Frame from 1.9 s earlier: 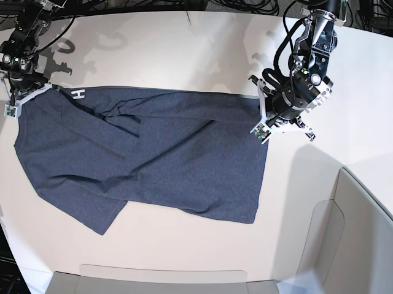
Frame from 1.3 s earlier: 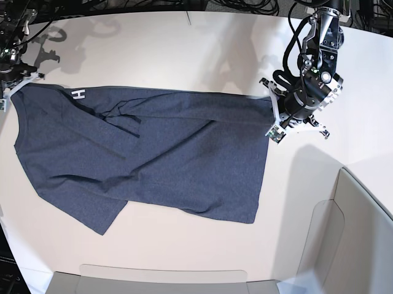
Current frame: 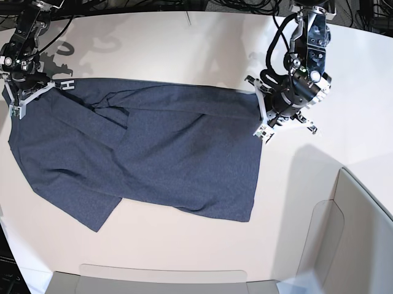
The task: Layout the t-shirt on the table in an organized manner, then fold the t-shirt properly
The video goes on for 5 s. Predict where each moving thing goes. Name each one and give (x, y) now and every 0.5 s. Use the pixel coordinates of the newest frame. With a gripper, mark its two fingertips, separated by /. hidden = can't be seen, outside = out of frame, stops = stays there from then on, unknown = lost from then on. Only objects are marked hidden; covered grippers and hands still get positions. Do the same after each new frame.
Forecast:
navy blue t-shirt: (134, 147) (134, 147) (136, 143) (152, 124) (153, 118) (154, 112) (155, 107) (155, 104) (154, 103) (157, 101) (160, 100)
robot's left gripper: (263, 121)/(262, 121) (254, 113)/(253, 113) (268, 94)/(267, 94) (293, 74)/(292, 74) (292, 58)/(291, 57) (292, 52)/(291, 51) (295, 46)/(295, 46) (294, 41)/(293, 41) (293, 41)/(292, 41) (313, 48)/(312, 48) (328, 92)/(320, 90)
robot's right gripper: (41, 89)/(41, 89) (44, 90)/(44, 90) (47, 88)/(46, 88) (57, 69)/(57, 69) (58, 55)/(58, 55) (60, 51)/(60, 51) (60, 48)/(60, 48) (60, 44)/(60, 44) (42, 53)/(42, 53) (45, 85)/(45, 85) (43, 119)/(42, 119)

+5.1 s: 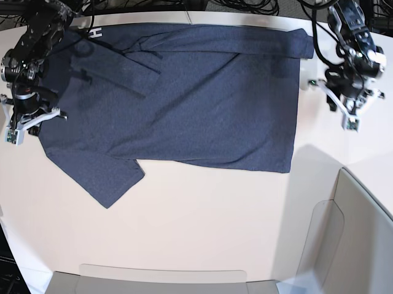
robot's left gripper: (340, 111)/(331, 110) (340, 141)/(329, 143) (320, 141)/(312, 145) (298, 155)/(291, 160) (285, 157)/(278, 162) (281, 155)/(280, 155) (281, 154)/(280, 154) (280, 153)/(280, 153) (279, 153)/(278, 154) (276, 153)/(275, 154) (293, 168)/(293, 168)
robot's right gripper: (40, 128)/(39, 128) (37, 143)/(30, 138) (42, 127)/(38, 121) (42, 123)/(37, 117) (44, 119)/(40, 113) (46, 114)/(42, 108) (19, 130)/(14, 124) (45, 157)/(39, 146) (66, 161)/(58, 152) (65, 150)/(65, 149) (57, 158)/(57, 158)

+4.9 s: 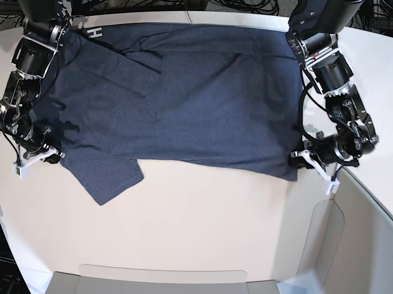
navy blue t-shirt: (161, 100) (165, 83) (168, 73) (168, 73) (168, 73) (168, 73) (168, 72) (169, 71) (172, 70) stops
robot's left gripper: (289, 167)/(288, 167) (308, 137)/(307, 137) (311, 100)/(310, 100) (317, 100)/(303, 96) (316, 101)/(303, 97) (317, 106)/(304, 102) (317, 106)/(304, 102) (316, 106)/(303, 102) (316, 110)/(302, 106) (313, 110)/(300, 106) (319, 116)/(305, 112)
robot's right gripper: (60, 157)/(60, 157) (40, 129)/(40, 129) (41, 93)/(40, 93) (37, 113)/(28, 111) (70, 130)/(63, 126) (92, 134)/(85, 131) (111, 135)/(104, 132) (106, 116)/(105, 116) (141, 70)/(140, 71) (140, 52)/(139, 53) (156, 58)/(145, 65)

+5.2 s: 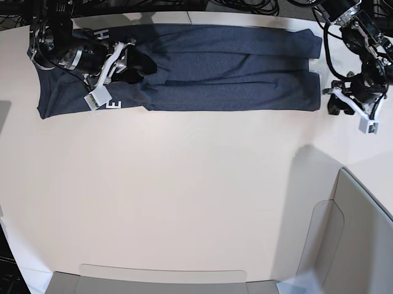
navy blue t-shirt: (173, 69) (173, 69) (173, 69) (173, 69) (172, 69) (171, 69) (159, 70) (135, 70) (130, 69) stops
robot's left gripper: (342, 113)/(329, 112) (331, 77)/(322, 79) (318, 68)/(310, 70) (307, 70)/(299, 71) (297, 70)/(289, 70) (293, 69)/(292, 69) (265, 85)/(265, 85) (193, 78)/(193, 77) (173, 73)/(173, 72) (166, 87)/(166, 86) (169, 90)/(163, 80)
robot's right gripper: (153, 65)/(142, 72) (109, 99)/(95, 101) (69, 99)/(56, 96) (66, 98)/(54, 94) (54, 95)/(42, 90) (52, 96)/(40, 91) (12, 71)/(1, 64) (3, 66)/outside (8, 62)/outside (9, 62)/outside (12, 62)/(0, 55)

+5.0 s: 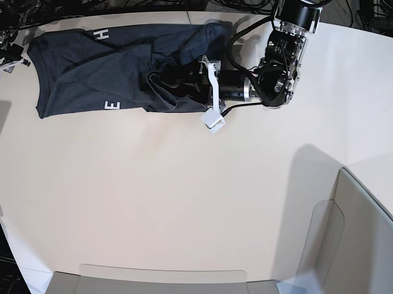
robot's left gripper: (169, 90)/(163, 80) (216, 101)/(216, 101) (203, 86)/(203, 86) (166, 61)/(166, 60) (159, 61)/(159, 61) (211, 99)/(211, 99) (189, 73)/(189, 72) (170, 47)/(170, 47) (197, 85)/(197, 84) (175, 94)/(174, 94) (141, 86)/(140, 86)

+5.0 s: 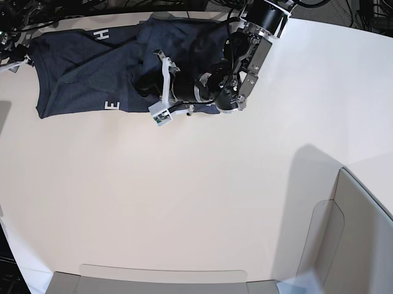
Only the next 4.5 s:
robot's left gripper: (141, 86)/(140, 86) (136, 96)/(136, 95) (185, 149)/(179, 146) (211, 133)/(205, 129) (213, 129)/(206, 126) (213, 128)/(207, 125) (215, 121)/(208, 118) stops
robot's right gripper: (18, 62)/(6, 55) (25, 61)/(14, 54) (29, 74)/(18, 68) (18, 84)/(7, 79) (35, 84)/(26, 78) (61, 91)/(53, 86) (60, 92)/(52, 86) (63, 89)/(53, 82) (71, 88)/(57, 82) (73, 78)/(72, 77)

